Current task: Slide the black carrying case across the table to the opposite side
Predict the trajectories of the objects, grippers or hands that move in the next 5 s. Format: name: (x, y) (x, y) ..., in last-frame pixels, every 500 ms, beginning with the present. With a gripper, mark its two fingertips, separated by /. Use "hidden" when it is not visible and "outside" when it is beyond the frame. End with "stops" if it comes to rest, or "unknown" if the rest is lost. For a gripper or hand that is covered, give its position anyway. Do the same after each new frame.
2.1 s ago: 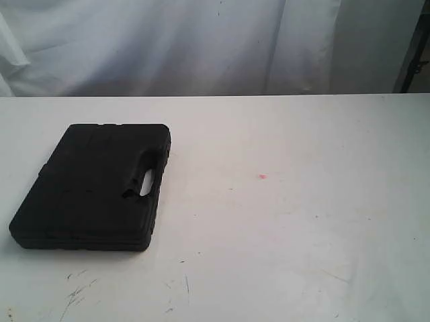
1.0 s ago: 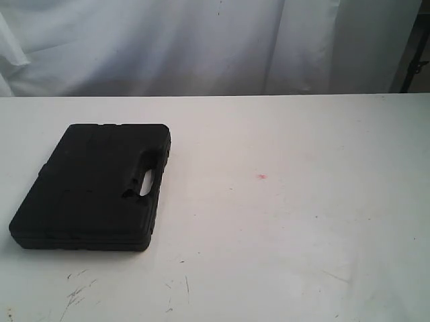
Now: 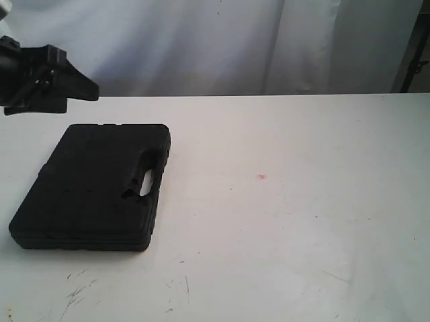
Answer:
black carrying case: (95, 187) (95, 187) (95, 187) (95, 187) (95, 187) (98, 188) (105, 190) (123, 191) (147, 184) (163, 181) (180, 178)
left black gripper: (97, 94)/(66, 107) (149, 116)/(113, 120) (177, 143)/(139, 143) (180, 163)/(143, 164) (183, 185)/(143, 188) (176, 191)/(148, 192) (174, 196)/(156, 196) (193, 191)/(176, 193) (215, 179)/(200, 181) (231, 172)/(215, 175) (246, 165)/(231, 169)

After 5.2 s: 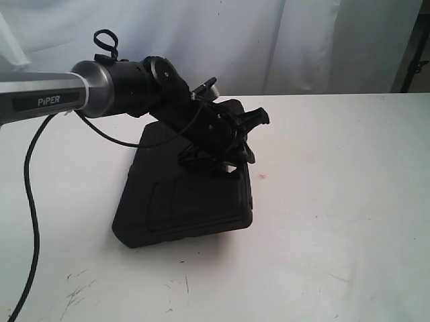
black carrying case: (186, 177) (185, 178) (181, 180) (175, 180) (173, 180) (171, 180) (169, 180) (166, 180) (168, 181) stops
left black gripper: (253, 162)/(237, 166) (253, 167)/(238, 171) (249, 170)/(234, 174) (255, 170)/(224, 178) (258, 170)/(222, 180) (260, 171)/(219, 182) (263, 171)/(216, 183) (255, 170)/(212, 179) (249, 166)/(210, 169) (230, 154)/(197, 152) (193, 128)/(165, 126)

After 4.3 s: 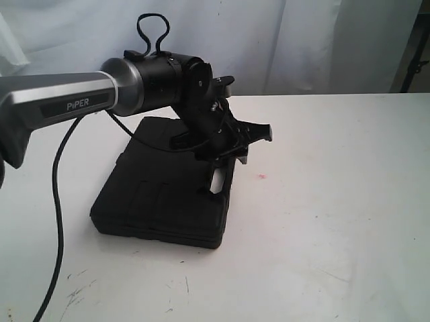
left black gripper: (245, 164)/(210, 163) (208, 139)/(178, 137) (169, 113)/(135, 119) (102, 94)/(68, 123) (40, 89)/(18, 134) outside outside outside outside outside outside

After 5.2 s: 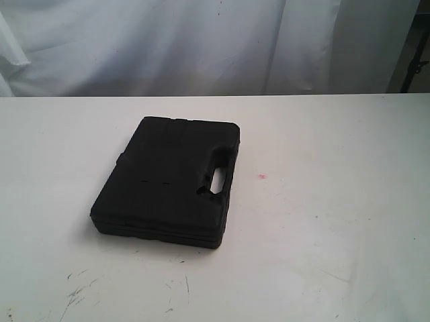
right black gripper: outside outside outside outside outside (253, 134)/(282, 135) (232, 160)/(263, 163) (220, 166)/(249, 171) (217, 179)/(239, 183) (216, 194)/(230, 198) (223, 196)/(234, 198)

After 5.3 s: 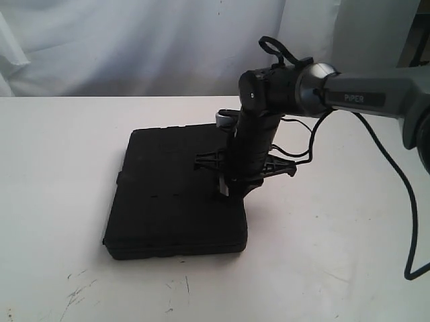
black carrying case: (177, 192) (191, 187) (214, 181) (249, 174) (281, 177) (286, 176) (292, 178) (290, 181) stops
right black gripper: (230, 195)/(241, 197) (243, 185)/(253, 187) (265, 179)/(276, 179) (298, 173)/(309, 174) (330, 177)/(341, 177) (335, 177)/(346, 177) (339, 178)/(352, 179) (331, 174)/(351, 176) (333, 166)/(351, 166) (350, 119)/(376, 138) outside

